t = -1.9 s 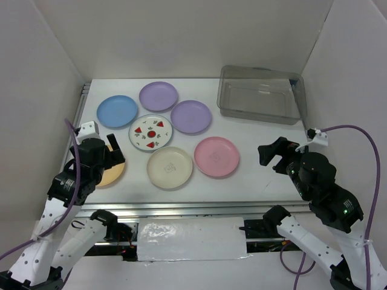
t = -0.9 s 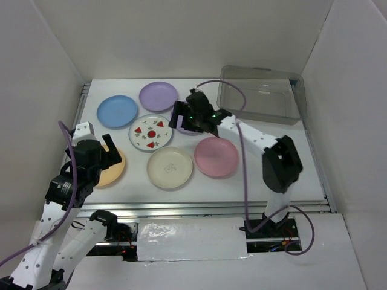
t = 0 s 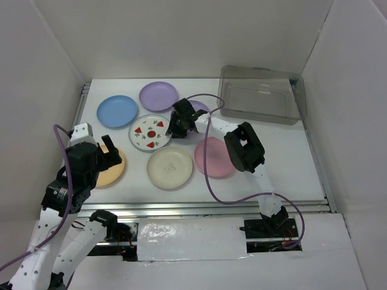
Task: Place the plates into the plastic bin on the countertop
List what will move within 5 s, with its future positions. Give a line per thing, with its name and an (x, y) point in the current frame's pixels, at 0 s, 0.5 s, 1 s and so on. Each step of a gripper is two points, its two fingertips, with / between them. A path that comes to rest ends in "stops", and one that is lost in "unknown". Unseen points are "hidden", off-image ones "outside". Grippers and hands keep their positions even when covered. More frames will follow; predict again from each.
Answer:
watermelon pattern plate: (151, 132) (151, 135) (150, 122) (213, 73) (244, 91) (244, 97) stops
pink plate: (216, 156) (216, 157) (216, 157) (216, 156) (216, 156) (216, 156) (216, 156) (217, 156) (219, 150) (249, 80) (251, 79)
robot's right gripper: (167, 134)/(173, 137) (170, 137)/(170, 137) (169, 129)/(169, 129) (225, 86)/(225, 86) (262, 101)/(262, 101) (256, 86)/(264, 101) (226, 98)/(243, 107) (228, 158)/(243, 167) (238, 165)/(238, 165) (268, 94)/(268, 94) (264, 101)/(264, 101)

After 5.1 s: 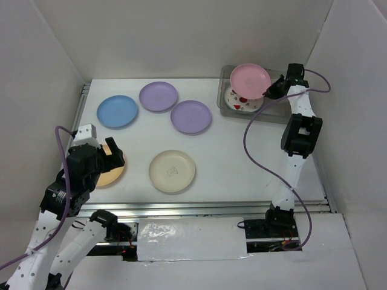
pink plate: (250, 81) (246, 91) (244, 96) stops
cream plate: (172, 171) (172, 171) (172, 171) (172, 171) (172, 171) (171, 169) (231, 77) (248, 92) (245, 95) stops
robot's right gripper: (264, 95)/(264, 95) (259, 94)/(263, 100) (249, 72)/(264, 84) (204, 153)/(222, 157) (189, 167)/(207, 170) (191, 168)/(191, 168) (252, 83)/(252, 83) (264, 102)/(264, 102) (257, 87)/(267, 99) (212, 91)/(230, 100) (199, 118)/(215, 126)

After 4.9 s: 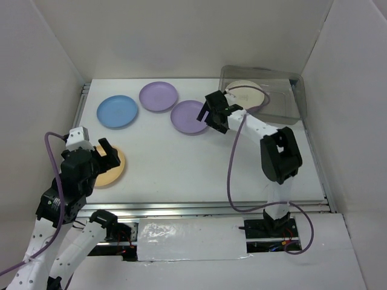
purple plate: (191, 117) (191, 117) (191, 123) (227, 103) (247, 91) (244, 94) stops
orange plate: (105, 165) (105, 165) (105, 165) (105, 165) (105, 165) (105, 165) (105, 165) (105, 165) (105, 165) (104, 161) (132, 152)
robot's left gripper: (93, 156)/(116, 149) (92, 156)/(115, 149) (92, 157)/(115, 150) (92, 156)/(115, 149) (94, 156)/(116, 150) (94, 156)/(117, 150) (78, 164)/(100, 152) (68, 170)/(88, 154) stops
robot's right gripper: (202, 120)/(218, 128) (204, 119)/(215, 126) (209, 128)/(209, 128) (259, 79)/(259, 79) (262, 104)/(262, 104) (255, 91)/(267, 104) (150, 130)/(167, 132) (118, 158)/(136, 160) (122, 161)/(132, 163) (124, 167)/(127, 167) (142, 170)/(142, 170)

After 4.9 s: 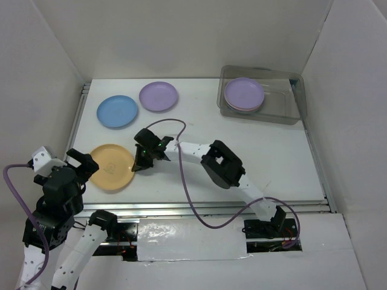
orange plate: (111, 167) (195, 107) (245, 78) (247, 87) (244, 92) stops
blue plate: (117, 111) (117, 111) (117, 111) (117, 111) (117, 111) (117, 111) (118, 110) (118, 113) (136, 107) (169, 130) (205, 104)
robot's left gripper: (68, 169)/(88, 154) (70, 168)/(91, 153) (75, 164)/(96, 151) (76, 164)/(98, 151) (105, 145)/(124, 133) (109, 131)/(118, 115) (112, 132)/(118, 120) (108, 128)/(108, 127) (117, 123)/(117, 123) (145, 140)/(145, 140) (149, 137)/(151, 136)
robot's right gripper: (134, 170)/(134, 170) (199, 108)/(199, 108) (264, 91)/(264, 91) (253, 92)/(262, 105) (251, 79)/(266, 92) (213, 147)/(225, 149) (208, 153)/(219, 153) (208, 153)/(220, 153) (196, 137)/(212, 139) (192, 117)/(210, 118) (198, 127)/(198, 127)

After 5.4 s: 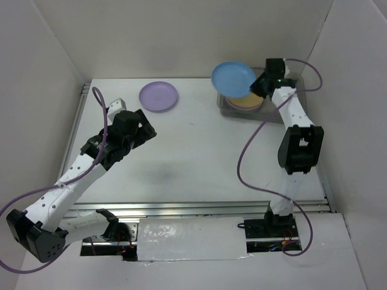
blue plate: (234, 80) (253, 82) (241, 87) (245, 91) stops
purple plate: (158, 96) (158, 96) (158, 96) (158, 96) (158, 96) (160, 96) (173, 103) (197, 121) (196, 128) (213, 110) (257, 70)
robot's left gripper: (133, 139)/(152, 129) (134, 144)/(154, 136) (136, 145)/(155, 138) (139, 143)/(157, 136) (139, 118)/(151, 107) (146, 108)/(153, 101) (147, 112)/(147, 112) (174, 124)/(174, 124) (174, 129)/(174, 129) (153, 130)/(173, 124) (130, 142)/(151, 136)
robot's right gripper: (251, 90)/(251, 90) (266, 94)/(266, 94) (257, 98)/(257, 98) (260, 77)/(272, 91) (229, 115)/(243, 124) (226, 123)/(239, 128) (229, 122)/(242, 127) (215, 122)/(232, 127) (217, 129)/(222, 131) (233, 107)/(233, 107) (274, 88)/(274, 88)

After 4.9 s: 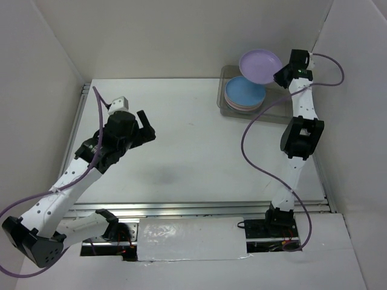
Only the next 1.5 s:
purple plate: (261, 66) (249, 81) (249, 92) (249, 92)
robot's left gripper: (132, 137)/(153, 130) (129, 145)/(150, 139) (127, 145)/(149, 140) (104, 135)/(128, 128)
robot's right gripper: (275, 80)/(275, 80) (262, 92)/(262, 92) (260, 81)/(273, 95) (263, 89)/(283, 101)

